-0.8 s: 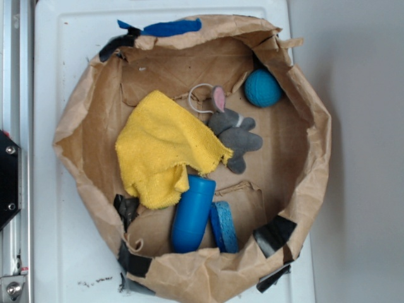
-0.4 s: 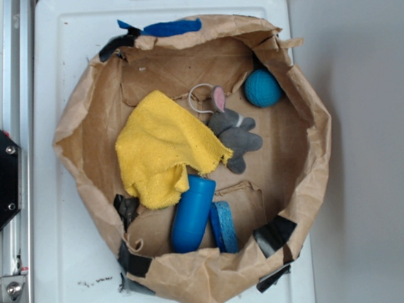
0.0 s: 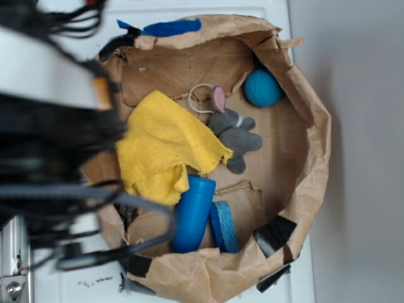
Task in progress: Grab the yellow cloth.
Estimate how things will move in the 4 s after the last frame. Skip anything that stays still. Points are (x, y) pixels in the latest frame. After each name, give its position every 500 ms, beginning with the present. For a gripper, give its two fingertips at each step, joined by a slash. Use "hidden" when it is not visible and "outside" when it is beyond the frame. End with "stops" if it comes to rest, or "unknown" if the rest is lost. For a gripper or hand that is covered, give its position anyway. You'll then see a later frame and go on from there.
yellow cloth: (165, 147) (165, 147) (165, 147) (165, 147) (164, 146) (163, 146) (162, 145) (171, 141) (187, 136)
robot's right gripper: (67, 131)/(68, 230) (171, 97)/(146, 177) (171, 95)/(147, 175) (169, 112)/(152, 182) (180, 136)/(156, 194) (183, 126)/(161, 177) (162, 138)/(150, 166) (157, 151)/(150, 167) (153, 132)/(149, 153)

